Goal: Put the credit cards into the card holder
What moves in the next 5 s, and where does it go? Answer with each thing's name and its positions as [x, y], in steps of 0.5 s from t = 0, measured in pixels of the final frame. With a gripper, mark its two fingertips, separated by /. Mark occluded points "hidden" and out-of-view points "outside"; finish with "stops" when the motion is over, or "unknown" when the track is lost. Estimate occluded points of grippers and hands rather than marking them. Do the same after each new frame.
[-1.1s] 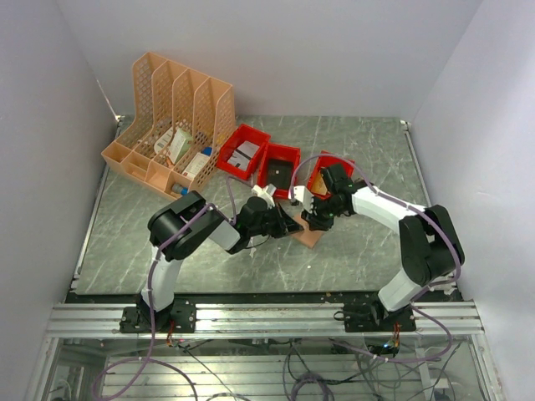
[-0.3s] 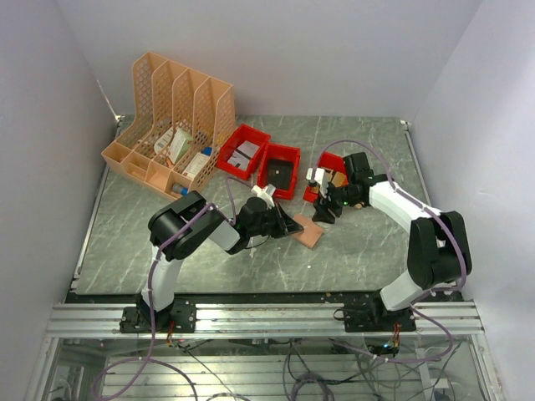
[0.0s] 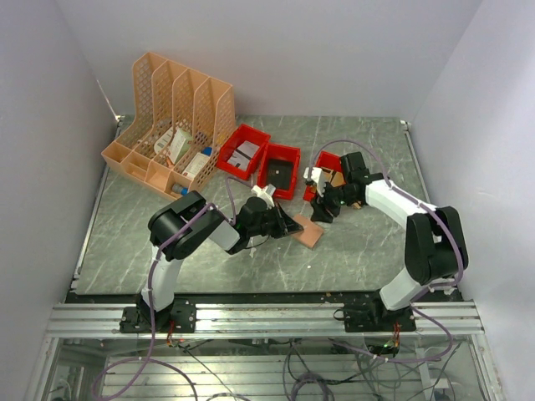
robot's right gripper: [311, 219]/[314, 208] [312, 215]/[313, 211] [312, 213]/[313, 212] [314, 215]/[314, 213] [312, 215]/[313, 214] [309, 226]/[309, 224] [307, 226]/[308, 225] stops

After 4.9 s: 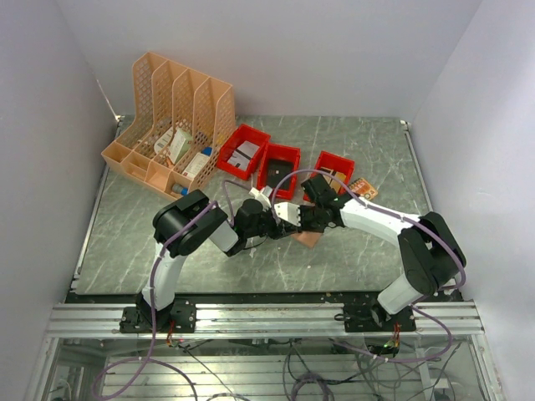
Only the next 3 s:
robot's left gripper: [301, 229]/[301, 229] [298, 229]/[298, 229] [297, 228]/[297, 228] [295, 228]/[295, 228] [268, 192]/[278, 193] [213, 150]/[240, 153] [198, 141]/[227, 146]
robot's right gripper: [305, 229]/[305, 228] [305, 231]/[305, 230] [306, 232]/[305, 230] [306, 227]/[307, 216] [318, 185]/[332, 158] [330, 130]/[356, 110] [352, 95]/[387, 84]

